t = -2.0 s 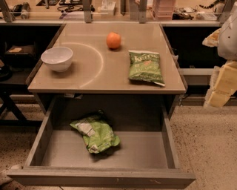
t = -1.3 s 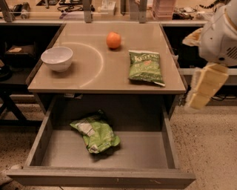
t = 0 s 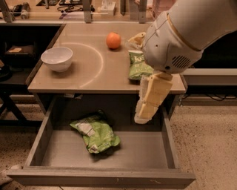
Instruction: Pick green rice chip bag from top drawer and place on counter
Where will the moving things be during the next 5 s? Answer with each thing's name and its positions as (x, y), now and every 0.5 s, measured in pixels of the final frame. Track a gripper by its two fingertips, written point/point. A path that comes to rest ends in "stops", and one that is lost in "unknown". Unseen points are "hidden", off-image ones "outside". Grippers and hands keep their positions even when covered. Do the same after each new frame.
robot gripper with yellow fingers: (126, 44)/(139, 121) (117, 64)/(126, 135) (112, 77)/(120, 144) (107, 85)/(114, 148) (98, 90)/(106, 148) (97, 94)/(101, 150) (95, 99)/(97, 151) (90, 106)/(92, 156) (91, 111)/(93, 159) (93, 113)/(97, 160) (96, 113)/(101, 159)

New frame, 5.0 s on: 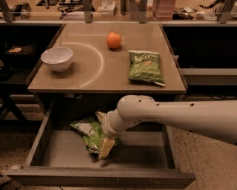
green rice chip bag: (96, 132) (96, 132) (94, 129) (92, 128) (92, 126) (92, 127) (93, 127) (93, 126) (94, 123) (95, 119) (97, 112)
robot gripper with yellow fingers: (96, 113)/(101, 159) (94, 116)/(98, 158) (93, 121)/(95, 153) (92, 124)/(94, 149) (92, 124)/(93, 145) (93, 123)/(94, 141) (95, 122)/(95, 136) (96, 120)/(96, 135) (96, 117)/(97, 132) (97, 113)/(97, 128) (98, 108)/(98, 121)

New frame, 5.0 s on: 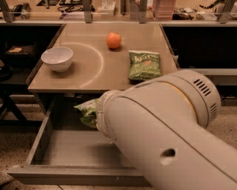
green rice chip bag: (97, 112) (96, 106) hidden (90, 82) (90, 71) (91, 64) (96, 61) (97, 64) stops
robot gripper with yellow fingers: (98, 108)/(98, 121) (95, 98)/(95, 111) (92, 87)/(92, 100) (91, 76)/(91, 89) (91, 66)/(91, 78) (93, 58)/(93, 69) (97, 55)/(97, 66) (98, 58)/(98, 68) stops

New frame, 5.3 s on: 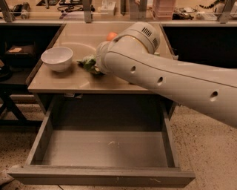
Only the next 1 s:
robot gripper with yellow fingers: (98, 58)/(97, 69) (97, 44)/(97, 78) (97, 32)/(99, 87)

